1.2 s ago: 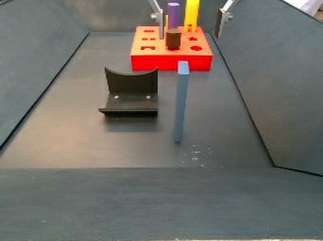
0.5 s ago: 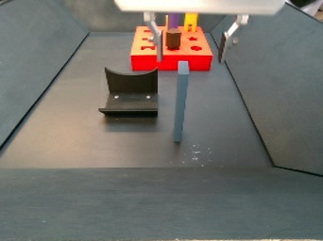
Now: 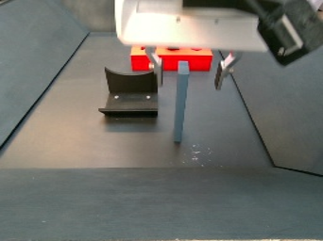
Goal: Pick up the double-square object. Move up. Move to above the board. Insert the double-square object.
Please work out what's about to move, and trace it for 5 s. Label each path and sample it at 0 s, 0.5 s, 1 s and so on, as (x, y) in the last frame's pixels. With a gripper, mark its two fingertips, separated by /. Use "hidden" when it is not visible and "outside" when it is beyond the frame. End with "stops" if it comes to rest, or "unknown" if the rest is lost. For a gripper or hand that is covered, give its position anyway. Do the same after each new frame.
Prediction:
blue double-square peg: (181, 101) (186, 102) (191, 102) (194, 89) (197, 69) (200, 45) (201, 16) (195, 0) hidden hidden hidden
gripper: (164, 82)/(213, 85) (177, 90)/(199, 91) (181, 90)/(202, 91) (180, 87)/(202, 88) (183, 63)/(207, 65) (190, 27)/(216, 28) outside outside outside outside outside

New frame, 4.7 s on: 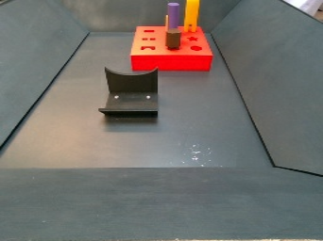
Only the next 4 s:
blue double-square peg: hidden hidden hidden hidden hidden (152, 2) (147, 8) (146, 13) (148, 18)
gripper: outside outside outside outside outside outside outside outside/(144, 2) (149, 4)/(149, 7)

